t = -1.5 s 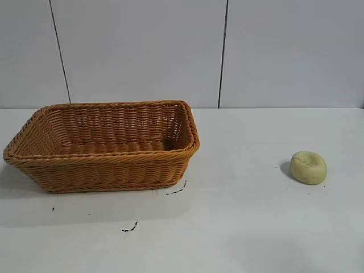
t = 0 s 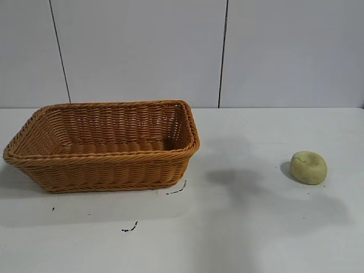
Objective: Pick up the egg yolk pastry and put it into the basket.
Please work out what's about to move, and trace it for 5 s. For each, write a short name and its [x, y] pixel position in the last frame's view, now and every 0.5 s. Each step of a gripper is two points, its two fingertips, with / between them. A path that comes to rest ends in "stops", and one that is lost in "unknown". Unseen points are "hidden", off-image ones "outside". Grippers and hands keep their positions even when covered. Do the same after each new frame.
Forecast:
pale yellow egg yolk pastry: [308, 168] [308, 168] [308, 168] [308, 168] [310, 162] [311, 153] [292, 82] [190, 78] [118, 103] [119, 146] [118, 147]
black robot gripper: outside [322, 127]/[363, 122] [297, 147]/[346, 141] [284, 169]/[334, 162] [294, 168]/[325, 161] [308, 160]/[316, 150] [288, 89]/[297, 79] [187, 86]/[196, 76] [115, 110]/[126, 97] [102, 128]/[145, 110] [170, 84]/[214, 69]

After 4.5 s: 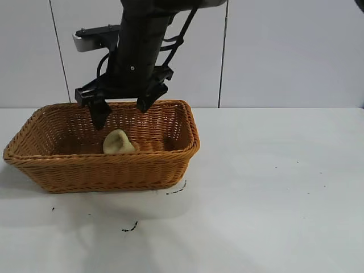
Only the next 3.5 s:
black robot gripper: [99, 130]/[142, 112] [170, 84]/[214, 69] outside outside outside outside outside outside

